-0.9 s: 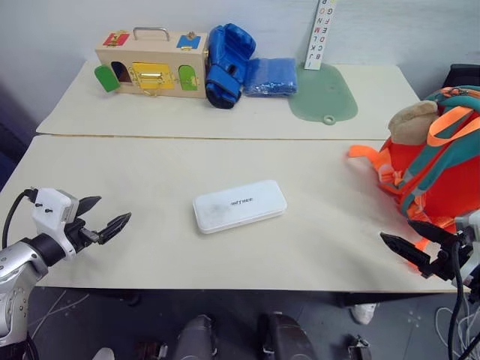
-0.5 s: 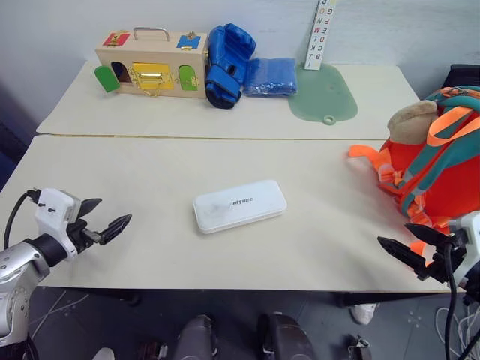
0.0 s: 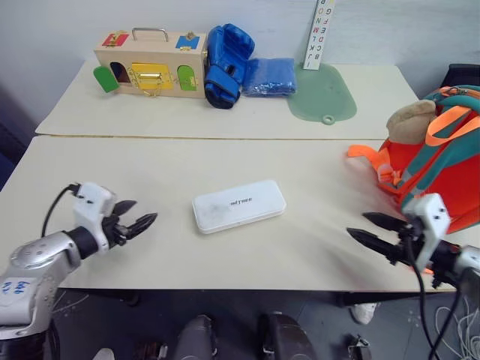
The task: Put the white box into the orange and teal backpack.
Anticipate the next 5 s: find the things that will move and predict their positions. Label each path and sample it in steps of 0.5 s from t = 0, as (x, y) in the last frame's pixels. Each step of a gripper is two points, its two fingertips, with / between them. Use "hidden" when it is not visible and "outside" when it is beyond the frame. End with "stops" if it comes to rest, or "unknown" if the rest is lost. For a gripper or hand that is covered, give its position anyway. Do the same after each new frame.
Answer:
white box: (240, 205) (240, 205) (239, 205) (237, 206) (235, 207) (237, 201) (241, 191) (247, 180) (248, 163) (234, 152) (209, 104)
orange and teal backpack: (444, 160) (444, 160) (444, 160) (444, 160) (444, 160) (444, 160) (444, 160) (444, 160) (442, 158) (439, 152) (401, 157)
tan plush zipper charm: (412, 123) (412, 123) (407, 120) (407, 120) (407, 120) (411, 123) (413, 123) (415, 124) (407, 118) (400, 108) (345, 127)
left gripper: (157, 214)/(137, 202) (187, 210)/(185, 209) (194, 209)/(192, 207) (188, 212)/(181, 207) (184, 211)/(173, 209) (219, 202)/(208, 201) (227, 192)/(217, 192) (228, 182)/(218, 184) (231, 168)/(221, 170) (221, 156)/(212, 159) (198, 111)/(190, 115)
right gripper: (347, 229)/(361, 214) (298, 194)/(301, 193) (283, 201)/(286, 200) (282, 206)/(284, 205) (281, 210)/(283, 209) (281, 211)/(283, 209) (324, 217)/(338, 212) (379, 225)/(407, 216) (393, 170)/(408, 167) (381, 153)/(390, 148) (340, 169)/(349, 167)

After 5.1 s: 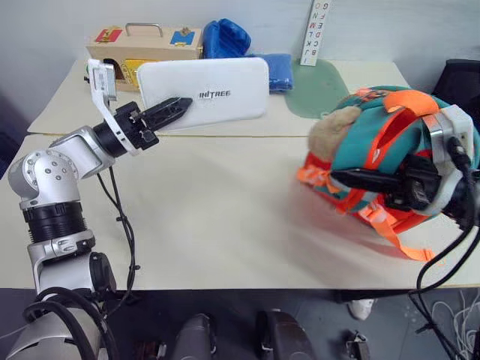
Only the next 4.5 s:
white box: (204, 93) (252, 98) (265, 135) (295, 146) (323, 162) hidden hidden hidden hidden hidden
orange and teal backpack: (391, 159) (364, 175) (367, 180) (367, 177) (369, 173) (363, 170) (361, 169) (363, 170) (347, 168) (346, 163)
tan plush zipper charm: (331, 133) (312, 169) (329, 183) (320, 176) (311, 171) (301, 162) (300, 156) (301, 151) (251, 136) (247, 176)
left gripper: (193, 100)/(185, 105) (230, 109)/(221, 113) (243, 149)/(235, 146) (280, 157)/(272, 152) (312, 165)/(308, 155) (265, 151)/(264, 125) (296, 168)/(288, 132) (301, 159)/(293, 139) (249, 140)/(242, 127) (245, 180)/(237, 167)
right gripper: (330, 174)/(339, 173) (335, 223)/(343, 218) (345, 220)/(353, 216) (332, 213)/(340, 209) (317, 207)/(325, 204) (308, 207)/(316, 205) (306, 205)/(314, 203) (308, 207)/(316, 205) (318, 213)/(325, 211) (317, 204)/(325, 202)

